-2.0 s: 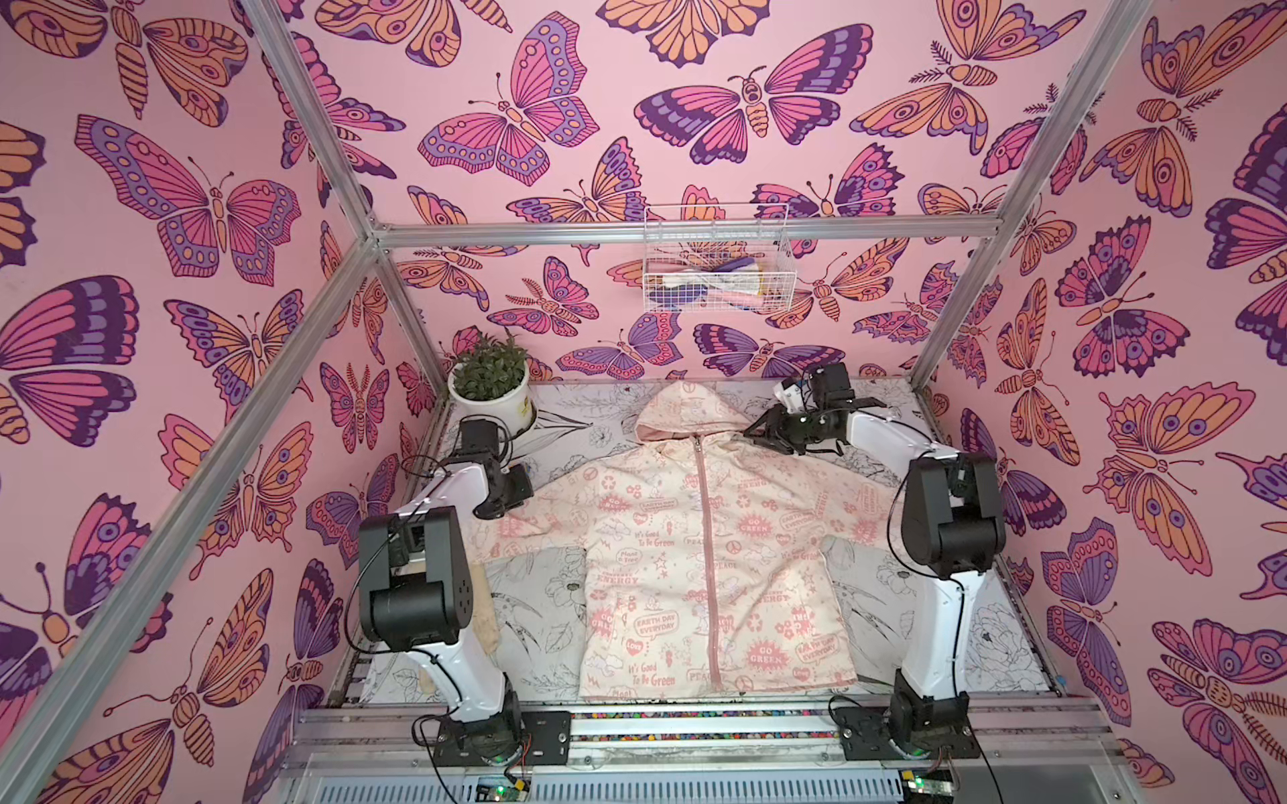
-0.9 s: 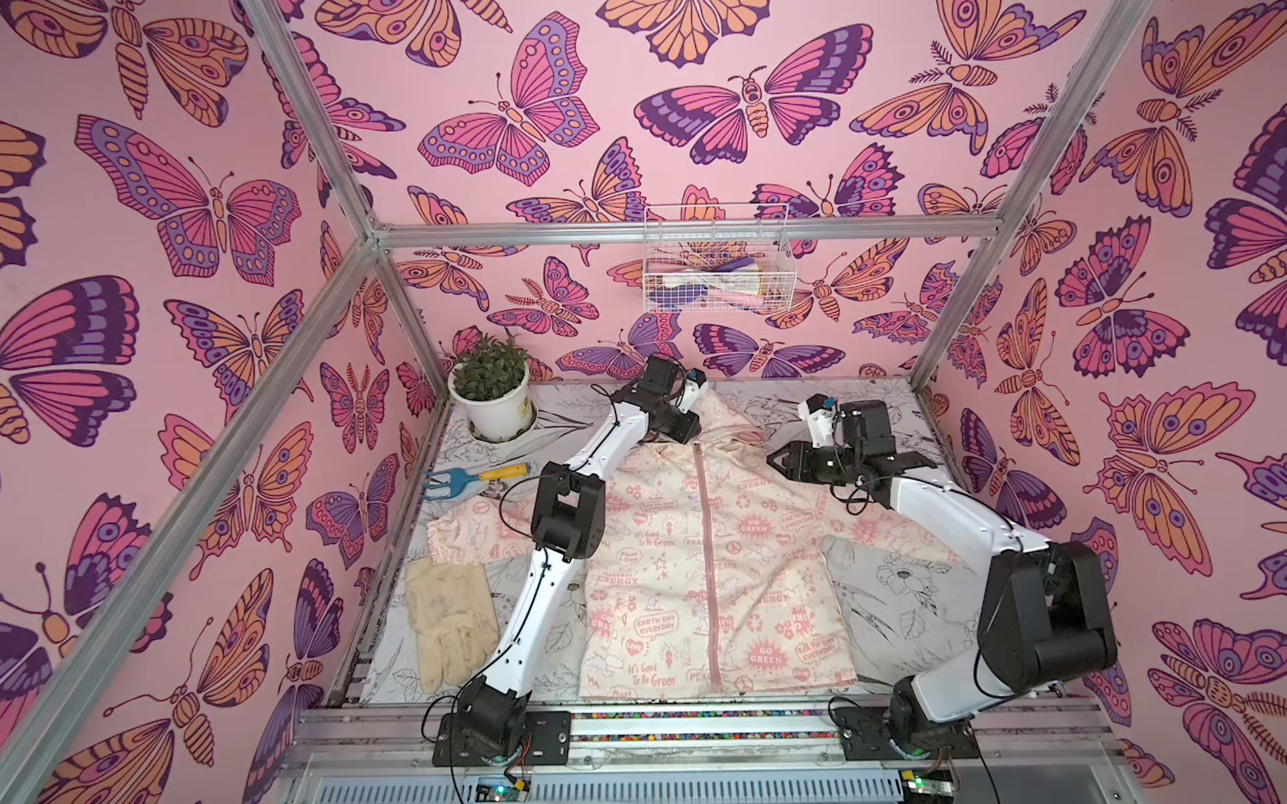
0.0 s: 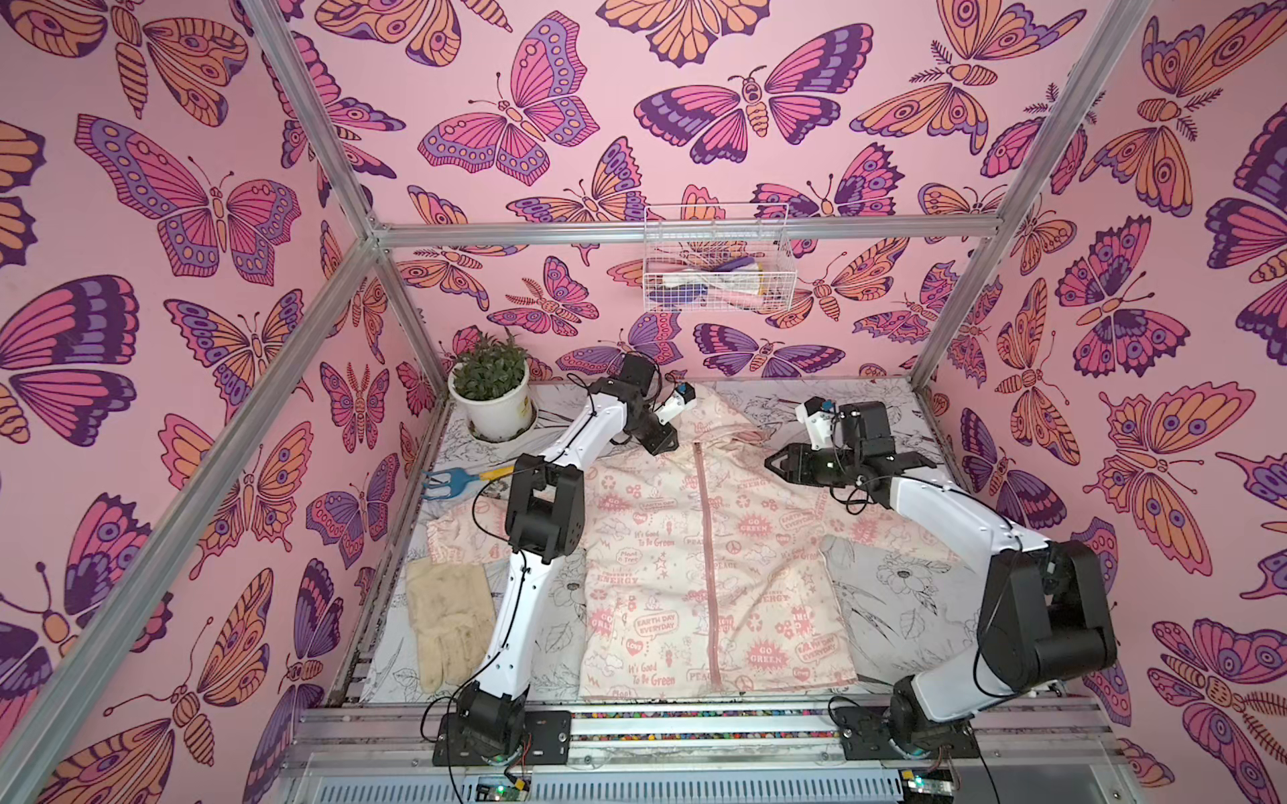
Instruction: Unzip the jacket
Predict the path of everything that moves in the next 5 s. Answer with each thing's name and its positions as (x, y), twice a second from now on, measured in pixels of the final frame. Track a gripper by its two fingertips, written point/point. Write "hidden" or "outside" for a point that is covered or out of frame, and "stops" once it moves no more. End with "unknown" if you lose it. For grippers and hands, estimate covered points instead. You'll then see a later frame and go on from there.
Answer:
robot's left gripper: (672, 441)/(678, 448) (678, 435)/(685, 444) (699, 450)/(700, 452) (704, 447)/(704, 447) (675, 412)/(697, 422) (672, 417)/(701, 439) (687, 421)/(705, 445) (679, 437)/(694, 457) (687, 441)/(697, 455) (697, 452)/(697, 453) (698, 443)/(698, 444)
robot's right gripper: (765, 463)/(779, 465) (763, 473)/(777, 476) (763, 477)/(777, 480) (755, 482)/(770, 485) (730, 493)/(748, 497) (726, 498)/(747, 502) (734, 493)/(753, 496) (741, 505)/(760, 508) (743, 505)/(762, 507) (745, 504)/(764, 505) (741, 469)/(753, 474)

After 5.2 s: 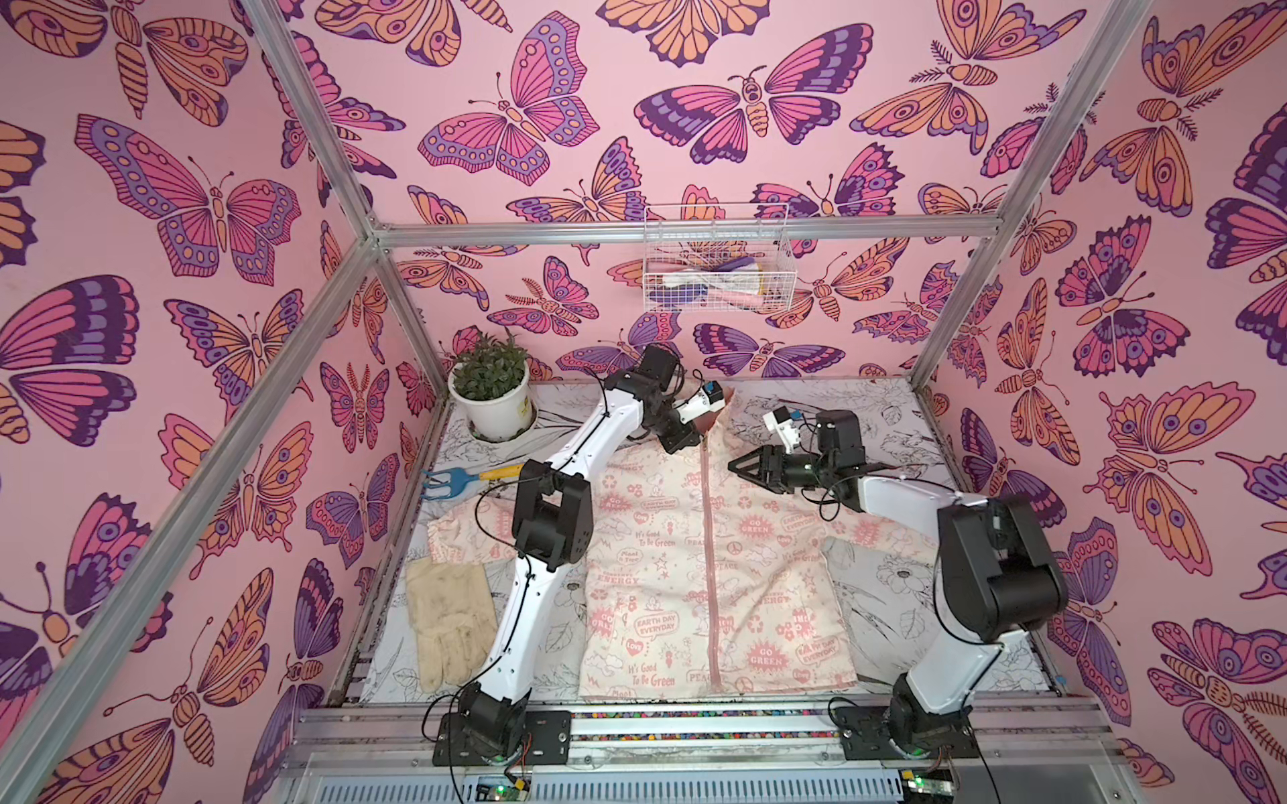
robot's right gripper: (729, 466)/(738, 473) (709, 454)/(713, 463) (702, 465)/(706, 475) (697, 459)/(700, 468) (696, 455)/(696, 462) (698, 456)/(698, 460) (699, 453)/(699, 455) (706, 462)/(706, 462) (716, 485)/(716, 485) (716, 515)/(716, 515) (715, 586)/(715, 586)

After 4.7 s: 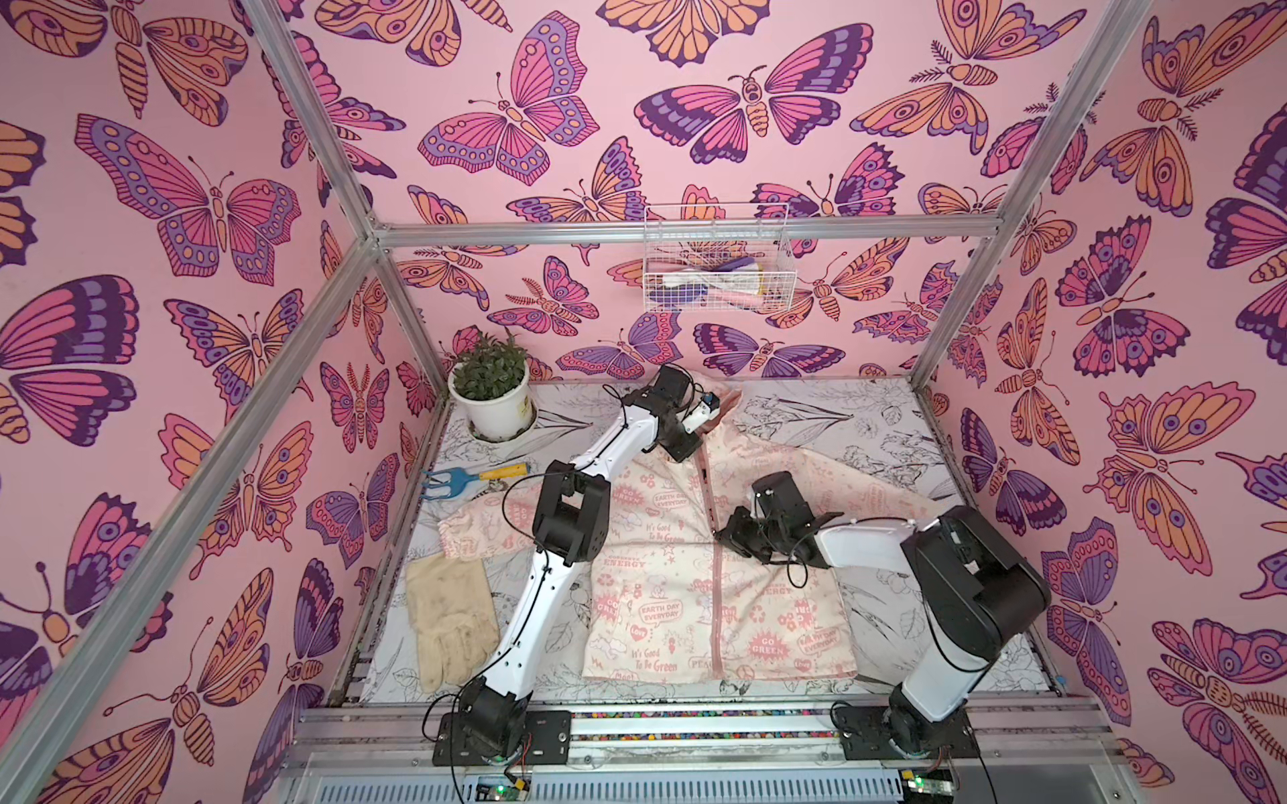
robot's left gripper: (690, 446)/(691, 447) (682, 435)/(683, 436) (672, 428)/(673, 429) (674, 435)/(674, 436) (659, 408)/(663, 411) (630, 397)/(666, 427) (620, 471)/(650, 487) (640, 565)/(658, 573) (617, 535)/(643, 547) (603, 529)/(639, 544) (555, 509)/(609, 520)
robot's right gripper: (717, 540)/(717, 540) (720, 601)/(720, 601) (730, 663)/(731, 663) (757, 677)/(757, 677) (782, 688)/(793, 693) (772, 599)/(791, 604) (754, 539)/(765, 542) (744, 584)/(752, 587) (775, 610)/(779, 611) (779, 684)/(779, 684) (781, 627)/(783, 627)

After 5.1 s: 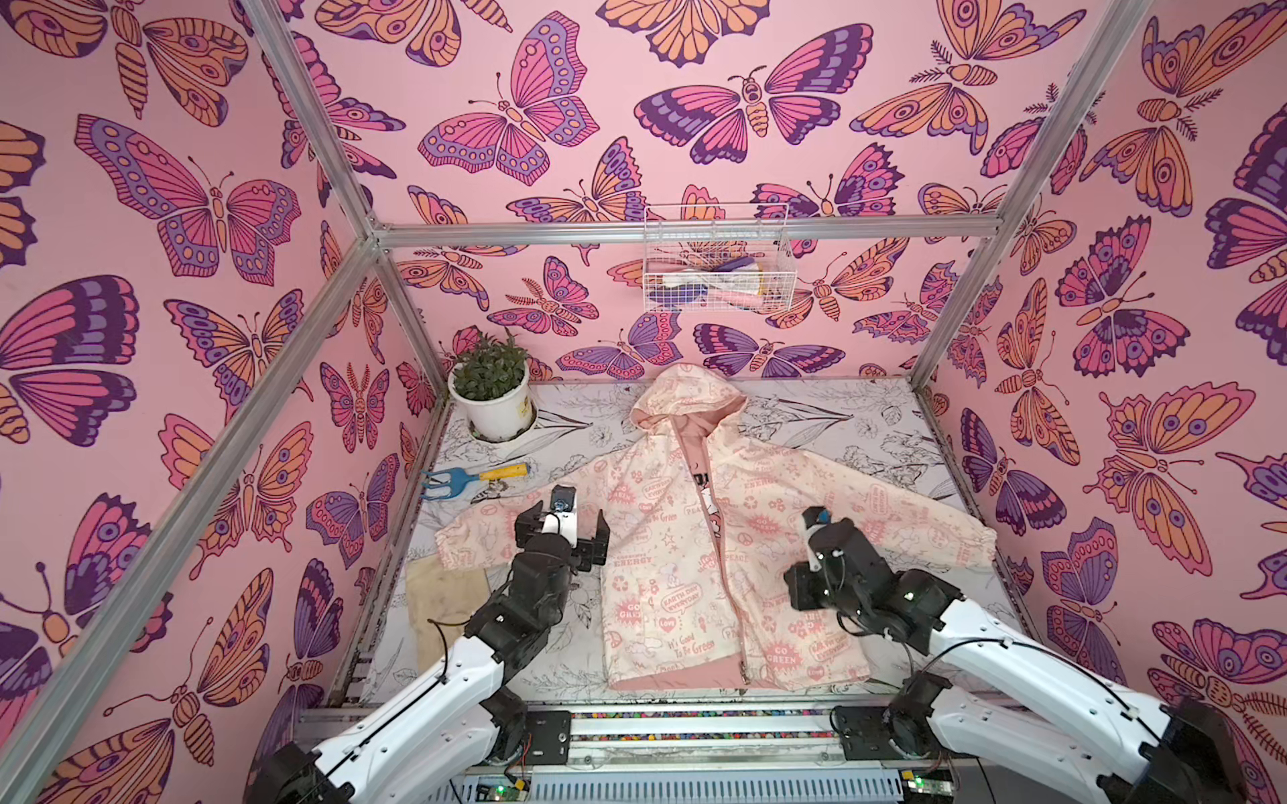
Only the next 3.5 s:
robot's left gripper: (540, 502)/(596, 510) (440, 513)/(488, 487) (453, 491)/(507, 475) (470, 499)/(524, 488) (493, 498)/(542, 493) (504, 499)/(554, 499) stops
robot's right gripper: (784, 576)/(790, 575) (859, 502)/(881, 505) (836, 489)/(887, 493) (835, 489)/(885, 493) (835, 488)/(885, 492) (837, 483)/(887, 487) (844, 493)/(894, 499) (831, 487)/(880, 487)

